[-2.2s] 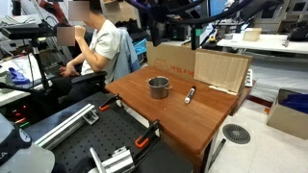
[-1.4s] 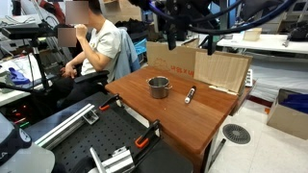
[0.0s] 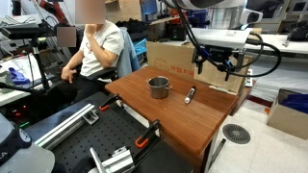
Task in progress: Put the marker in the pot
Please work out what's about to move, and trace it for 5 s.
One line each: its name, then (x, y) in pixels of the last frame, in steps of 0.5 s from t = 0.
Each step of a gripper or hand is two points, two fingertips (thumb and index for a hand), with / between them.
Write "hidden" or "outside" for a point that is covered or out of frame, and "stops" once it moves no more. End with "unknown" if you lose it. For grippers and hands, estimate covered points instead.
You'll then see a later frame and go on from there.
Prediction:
black and white marker: (191, 95) (191, 95) (191, 95) (191, 95) (191, 95) (191, 95) (195, 89) (200, 80) (191, 73) (183, 67) (174, 63)
hand on the left: (76, 71)/(71, 83) (76, 71)/(71, 83) (76, 71)/(71, 84) (76, 71)/(71, 84) (76, 71)/(71, 84) (76, 71)/(71, 84) (76, 71)/(71, 83) (76, 71)/(71, 83) (76, 71)/(72, 80) (76, 72)/(72, 78) (76, 72)/(75, 77)
hand on the right: (95, 25)/(90, 24) (98, 25)/(92, 24) (98, 25)/(92, 24) (98, 25)/(92, 24) (98, 25)/(92, 24) (98, 25)/(92, 25) (96, 24)/(90, 24) (93, 23)/(86, 23) (88, 24)/(83, 24) stops
gripper: (226, 80)/(201, 74) (215, 85)/(194, 79) (204, 89)/(185, 82) (199, 96)/(181, 90) (196, 96)/(181, 91) (194, 95)/(189, 94) (199, 93)/(194, 92) (203, 80)/(199, 80) (196, 71)/(192, 71) (186, 67)/(182, 67) (178, 62)/(175, 63)

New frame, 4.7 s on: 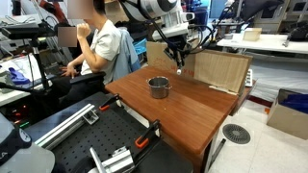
black and white marker: (180, 66) (171, 62) (166, 64) (162, 62) (157, 71) (157, 79) (159, 84) stops
hand on the right: (85, 24)/(79, 25) (87, 24)/(81, 25) (87, 24)/(82, 25) (86, 23)/(81, 24) (81, 26)/(77, 27) (79, 28)/(75, 28) (80, 31)/(76, 32) (81, 29)/(76, 31) (85, 29)/(80, 30) (88, 28)/(84, 28) (92, 27)/(88, 26)
gripper: (183, 65)/(180, 66) (176, 61)/(172, 62) (169, 62)/(166, 63) (165, 58)/(162, 59) (160, 68)/(157, 69) (160, 76)/(156, 76) (164, 82)/(158, 83) (167, 83)/(155, 85) (167, 81)/(162, 81) (170, 79)/(162, 80) (174, 75)/(158, 78)

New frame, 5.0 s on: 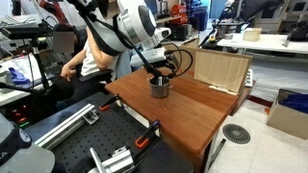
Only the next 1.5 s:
gripper: (174, 75)/(158, 78) (179, 60)/(162, 64) (179, 57)/(161, 62) (179, 57)/(161, 62)

